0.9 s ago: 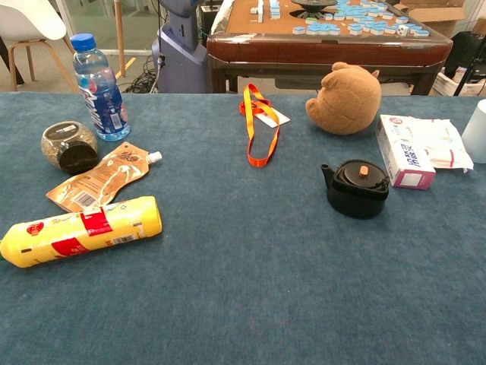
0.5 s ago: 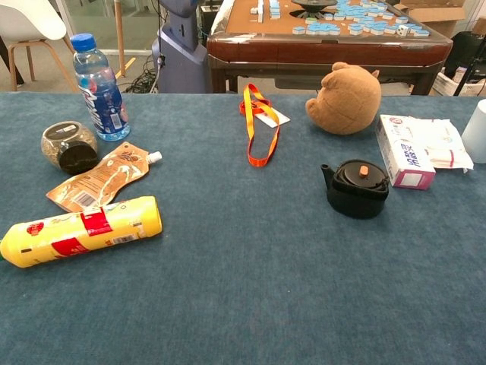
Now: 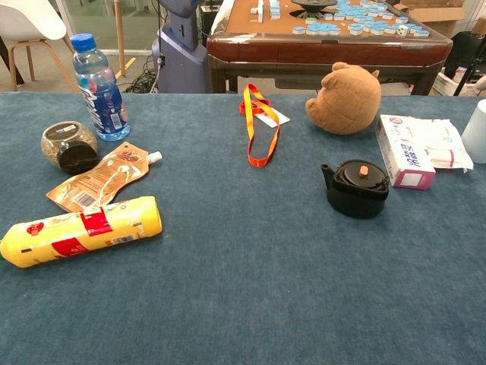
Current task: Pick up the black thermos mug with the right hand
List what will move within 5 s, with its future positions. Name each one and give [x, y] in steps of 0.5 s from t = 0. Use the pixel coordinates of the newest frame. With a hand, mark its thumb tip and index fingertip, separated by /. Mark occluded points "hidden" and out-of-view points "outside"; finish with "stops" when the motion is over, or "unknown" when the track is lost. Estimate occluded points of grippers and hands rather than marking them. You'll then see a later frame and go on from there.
black teapot: [356, 189] [356, 189] [356, 189] [359, 191] [374, 201] [379, 203] [379, 203] [380, 205] [387, 210] [396, 216] [392, 222]
five-fingered robot hand: outside [442, 188]/[423, 146] [388, 208]/[377, 174] [382, 226]/[371, 189] [419, 247]/[404, 206] [422, 250]/[406, 213] [423, 257]/[412, 223] [423, 261]/[417, 230] [433, 264]/[428, 233] [442, 271]/[441, 239] [423, 263]/[445, 230]

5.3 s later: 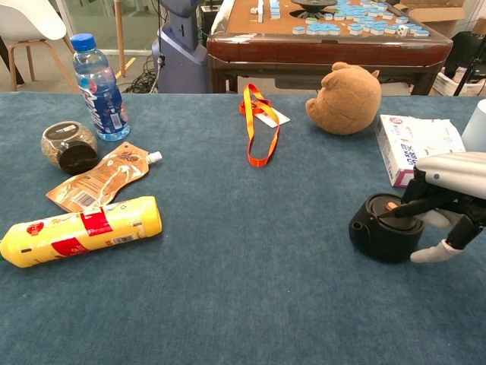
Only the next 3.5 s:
black teapot: [390, 225] [404, 220] [405, 185] [417, 178] [426, 165] [433, 152] [438, 149] [434, 151]
five-fingered robot hand: [412, 258]/[447, 224] [394, 212]/[438, 174] [392, 172]/[448, 145] [387, 128]/[455, 125] [395, 102]/[461, 107] [401, 95]/[468, 95] [402, 97]/[471, 93] [396, 101]/[465, 97]

